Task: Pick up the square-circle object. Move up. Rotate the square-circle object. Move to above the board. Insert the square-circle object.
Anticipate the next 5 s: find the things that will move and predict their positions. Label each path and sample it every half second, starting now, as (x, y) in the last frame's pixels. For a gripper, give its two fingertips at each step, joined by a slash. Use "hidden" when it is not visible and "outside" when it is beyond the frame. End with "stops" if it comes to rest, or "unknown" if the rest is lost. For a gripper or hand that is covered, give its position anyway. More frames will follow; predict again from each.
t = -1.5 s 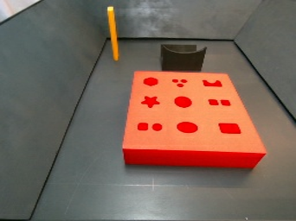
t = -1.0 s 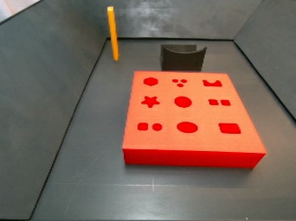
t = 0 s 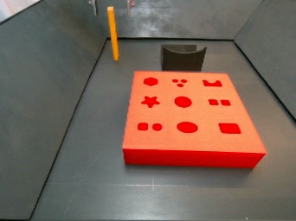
yellow square-circle peg: (113, 34) (112, 34) (112, 34) (112, 33) (113, 30) (115, 23) (123, 16) (128, 20) (129, 35) (129, 41) (129, 41)
gripper: (128, 17)/(100, 16) (127, 22)/(99, 21) (118, 23)/(106, 22) (120, 23)/(107, 23) (120, 23)/(108, 23) (120, 4)/(106, 4) outside (136, 2)/(122, 2) (137, 26)/(123, 25) (138, 30)/(124, 29) (138, 30)/(124, 30)

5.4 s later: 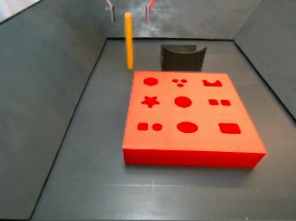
yellow square-circle peg: (129, 41) (129, 41) (129, 41) (129, 41) (129, 41) (129, 41) (129, 41) (129, 41) (129, 33) (126, 16) (125, 5)
gripper: (147, 22)/(117, 22) outside (144, 1)/outside (142, 3)/outside (137, 4)/outside (132, 4)/outside (128, 8)/outside (129, 29)/(130, 20) (130, 27)/(130, 22) (126, 0)/outside outside

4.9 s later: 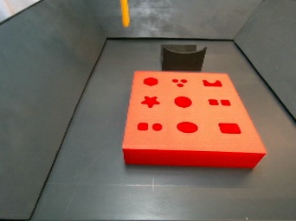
yellow square-circle peg: (124, 6) (126, 3) (129, 2) (136, 3) (139, 4) (141, 5) (148, 12) (150, 39) (152, 63) (151, 77) (149, 83)
gripper: outside outside outside outside outside outside outside (167, 25)/(137, 27) (169, 61)/(141, 62) (166, 70)/(139, 71) (162, 75)/(136, 75)

